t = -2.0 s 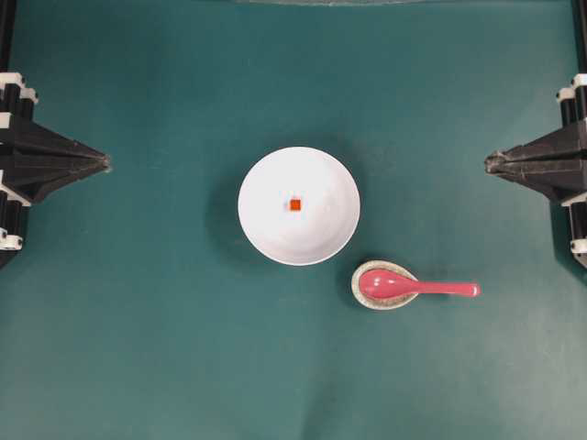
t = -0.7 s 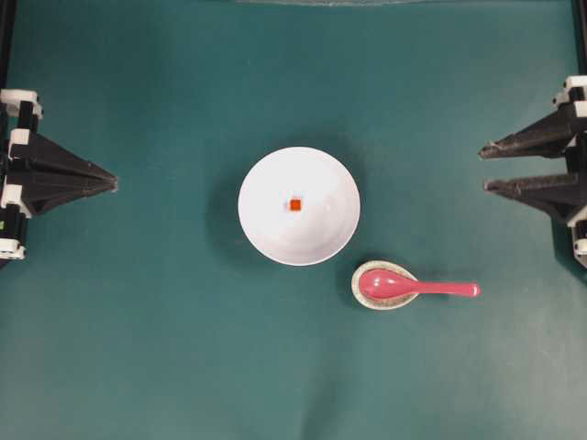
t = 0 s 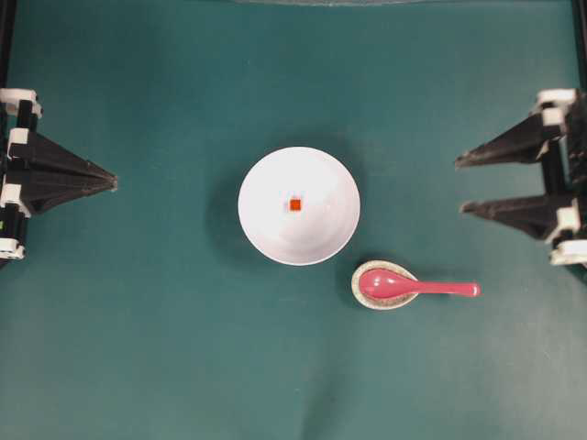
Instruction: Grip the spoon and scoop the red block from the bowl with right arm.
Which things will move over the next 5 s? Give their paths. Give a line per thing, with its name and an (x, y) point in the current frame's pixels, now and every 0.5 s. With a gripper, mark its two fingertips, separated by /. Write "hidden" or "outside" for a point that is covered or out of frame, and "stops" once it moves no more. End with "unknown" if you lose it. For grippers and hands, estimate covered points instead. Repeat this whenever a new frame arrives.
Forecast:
robot's right gripper: (471, 223)/(463, 152) (440, 276)/(428, 214) (433, 310)/(423, 253) (434, 315)/(428, 261) (434, 314)/(432, 261) (436, 313)/(434, 260) (434, 311)/(432, 259) (433, 309)/(432, 260) (433, 307)/(431, 267) stops

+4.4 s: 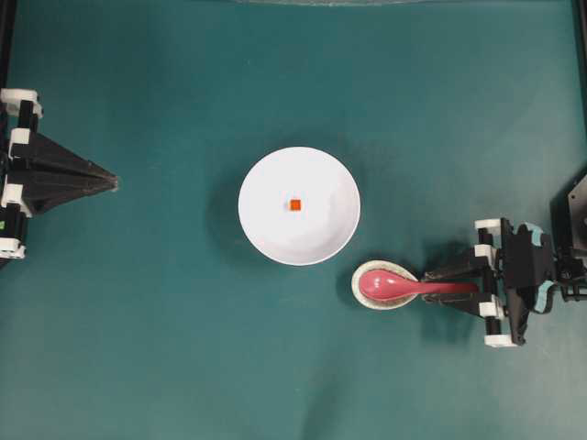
red spoon: (415, 286) (414, 282) (412, 279) (410, 275) (396, 237) (380, 202) (366, 190) (355, 198) (344, 207) (338, 208) (328, 199)
robot's right gripper: (433, 307)/(430, 267) (433, 305)/(431, 267) (431, 306)/(429, 273) (434, 292)/(431, 259) (423, 251)/(422, 216) (414, 219)/(414, 184) (392, 200)/(393, 167) (363, 215)/(362, 181) (354, 217)/(352, 185) (353, 213)/(354, 182) (346, 209)/(346, 178)

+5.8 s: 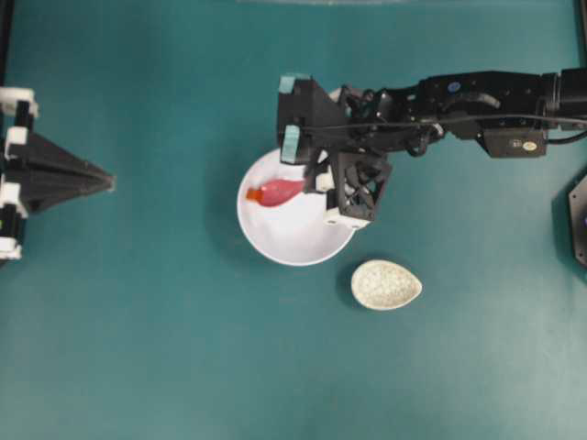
red spoon: (294, 189) (291, 186) (299, 182) (305, 179) (322, 178) (330, 183) (330, 183) (334, 183) (338, 183) (344, 184) (348, 184)
small red block: (254, 194) (258, 191) (262, 187) (264, 181) (286, 175) (294, 181) (292, 181) (295, 182) (299, 182) stops
robot's right gripper: (308, 197)/(310, 165) (302, 194)/(304, 162) (311, 193)/(314, 161) (320, 194)/(324, 161) (343, 193)/(349, 160) (353, 200)/(358, 166) (353, 200)/(357, 165) (354, 196)/(358, 160) (361, 200)/(364, 163) (362, 200)/(363, 161) (366, 203)/(365, 164)

